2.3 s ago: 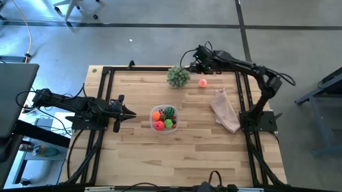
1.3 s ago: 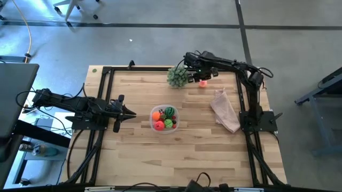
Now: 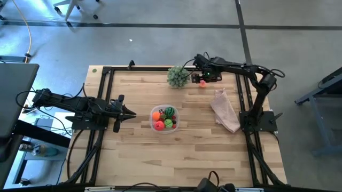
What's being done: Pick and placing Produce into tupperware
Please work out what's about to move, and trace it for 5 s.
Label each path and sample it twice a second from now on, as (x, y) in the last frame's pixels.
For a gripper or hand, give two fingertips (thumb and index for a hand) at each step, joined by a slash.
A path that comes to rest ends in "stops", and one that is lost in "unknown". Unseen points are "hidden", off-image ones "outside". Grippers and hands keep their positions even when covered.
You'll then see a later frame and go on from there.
small toy peach: (203, 83) (203, 83) (203, 83) (203, 83) (203, 83) (203, 83) (203, 83) hidden hidden (183, 86) (174, 108)
robot's right gripper: (198, 83)/(208, 82) (198, 82)/(208, 82) (197, 84)/(206, 85) (198, 84)/(207, 84) (198, 84)/(207, 84) (199, 84)/(206, 85) (199, 84)/(205, 84) (198, 83)/(205, 83) (198, 76)/(205, 75) (184, 85)/(190, 81) (172, 110)/(175, 104)

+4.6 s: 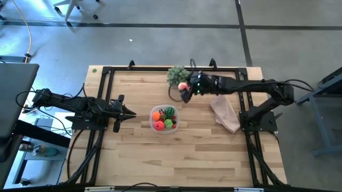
small toy peach: (183, 86) (173, 110) (169, 116) (168, 118) hidden hidden (173, 118) stops
robot's right gripper: (181, 89)/(186, 85) (171, 114)/(174, 107) (168, 120)/(172, 113) (168, 123)/(171, 116) (168, 123)/(172, 115) (168, 122)/(172, 114) (179, 111)/(184, 103) (202, 116)/(204, 113) (200, 115)/(200, 115) (213, 94)/(213, 94) (230, 86)/(230, 86)

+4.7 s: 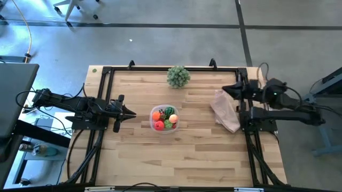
robot's left gripper: (136, 115)/(136, 117) (136, 115)/(136, 117) (136, 115)/(136, 117) (136, 115)/(136, 117) (136, 115)/(136, 117) (136, 115)/(136, 117) (137, 113)/(137, 114) (133, 107)/(132, 109) (116, 102)/(116, 104) (131, 115)/(130, 117) (134, 112)/(134, 114)
robot's right gripper: (221, 88)/(221, 88) (230, 88)/(230, 88) (223, 96)/(223, 96) (218, 101)/(218, 101) (214, 103)/(214, 103) stops

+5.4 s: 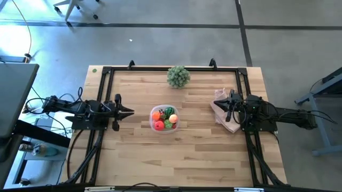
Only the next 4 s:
human hand: outside outside outside outside outside outside (8, 159)/(5, 164) (9, 151)/(5, 157) (10, 151)/(5, 157)
robot's left gripper: (134, 112)/(134, 114) (134, 112)/(134, 113) (134, 112)/(134, 114) (110, 146)/(109, 147) (117, 142)/(115, 143) (126, 134)/(124, 135) stops

